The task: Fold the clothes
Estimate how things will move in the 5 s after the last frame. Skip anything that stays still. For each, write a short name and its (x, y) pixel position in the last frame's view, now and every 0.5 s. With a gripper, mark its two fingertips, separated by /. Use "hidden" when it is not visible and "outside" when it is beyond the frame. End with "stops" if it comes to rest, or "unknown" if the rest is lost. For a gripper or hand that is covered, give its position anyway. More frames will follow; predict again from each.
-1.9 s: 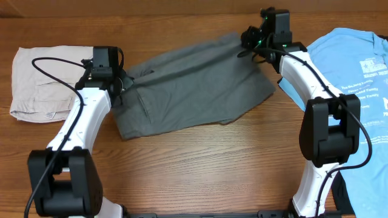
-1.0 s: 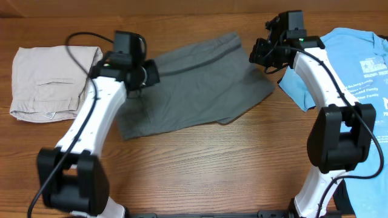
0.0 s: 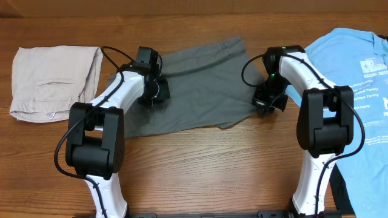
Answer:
grey shorts: (193, 90) (193, 90) (193, 90) (193, 91) (195, 95) (197, 100) stops
robot's left gripper: (162, 98)/(162, 98) (162, 95)/(162, 95) (151, 84)/(159, 82) (145, 90)/(159, 87) (144, 91)/(159, 88) (140, 93)/(157, 90) (137, 91)/(157, 88) (130, 91)/(160, 86) stops
robot's right gripper: (260, 117)/(260, 117) (266, 89)/(274, 93) (265, 77)/(275, 81) (261, 89)/(272, 93) (267, 107)/(267, 107) (270, 118)/(272, 119) (259, 84)/(284, 93) (244, 85)/(244, 85) (213, 90)/(213, 90) (204, 78)/(204, 78) (202, 67)/(204, 67)

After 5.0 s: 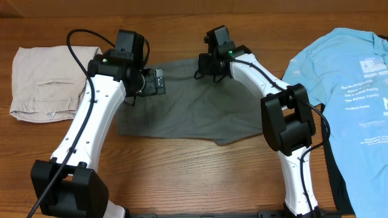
robot's right gripper: (202, 67)/(204, 67) (207, 56)/(214, 57) (197, 80)/(197, 80) (193, 72)/(193, 72) (194, 71)/(196, 71) (221, 70)/(221, 70) (226, 68)/(228, 68) (230, 63)/(230, 63) (247, 58)/(247, 58) (245, 64)/(247, 65) (212, 53)/(212, 53)

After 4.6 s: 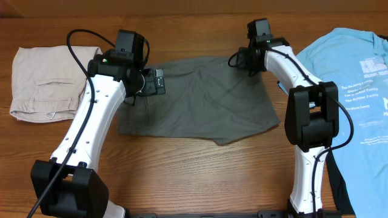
robot's left gripper: (129, 91)/(160, 86) (129, 91)/(160, 86) (129, 91)/(160, 86) (129, 91)/(160, 86) (129, 91)/(160, 86) (129, 91)/(160, 86) (130, 87)/(160, 82) (122, 80)/(153, 75) (117, 103)/(143, 95) (120, 108)/(146, 102) (118, 107)/(144, 102)
robot's right gripper: (242, 62)/(244, 63) (203, 58)/(203, 58) (179, 73)/(179, 73) (170, 77)/(171, 77) (183, 69)/(190, 70) (247, 63)/(273, 72) (260, 62)/(286, 71) stops

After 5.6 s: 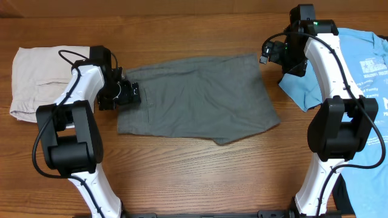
robot's left gripper: (116, 107)/(140, 101) (120, 106)/(139, 100) (123, 104)/(144, 98) (126, 104)/(139, 100) (128, 104)/(141, 100) (122, 108)/(135, 104) (130, 107)/(130, 106) (126, 100)/(126, 100) (132, 82)/(133, 81) (133, 78)/(133, 78) (133, 78)/(133, 78)
robot's right gripper: (261, 62)/(286, 71) (261, 61)/(286, 71) (261, 62)/(286, 71) (261, 62)/(286, 71) (261, 61)/(286, 71) (261, 61)/(286, 71) (261, 61)/(286, 71) (261, 61)/(286, 71) (254, 58)/(278, 70) (220, 97)/(220, 97) (188, 126)/(188, 126)

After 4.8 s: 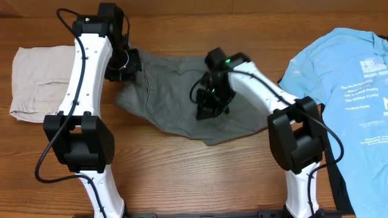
robot's right gripper: (197, 119)/(197, 119) (183, 133)/(183, 133) (189, 98)/(189, 98) (179, 108)/(179, 108) (183, 99)/(183, 99) (185, 82)/(185, 82) (171, 88)/(171, 88) (171, 82)/(171, 82) (169, 79)/(169, 79) (171, 69)/(177, 70) (235, 60)/(244, 63)

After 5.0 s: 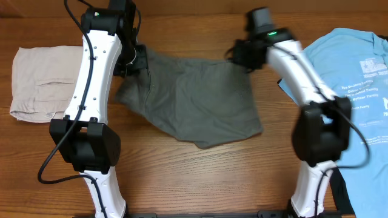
grey shorts: (190, 97) (185, 95) (180, 93) (176, 91) (181, 94) (183, 94) (184, 95) stops
robot's left gripper: (135, 73)/(136, 73) (110, 62)/(110, 62) (128, 63)/(130, 64) (157, 62)/(160, 61) (183, 66)/(188, 66) (184, 76)/(190, 75) (195, 57)/(204, 55) (202, 59)/(202, 59) (202, 70)/(202, 70) (206, 69)/(206, 69) (211, 63)/(212, 62)
robot's right gripper: (235, 60)/(244, 63) (277, 83)/(284, 87) (277, 85)/(284, 88) (275, 89)/(283, 93) (275, 91)/(282, 95) (275, 91)/(282, 95) (257, 84)/(262, 87) (213, 94)/(213, 94) (211, 113)/(211, 113) (211, 118)/(212, 118) (211, 118)/(212, 118)

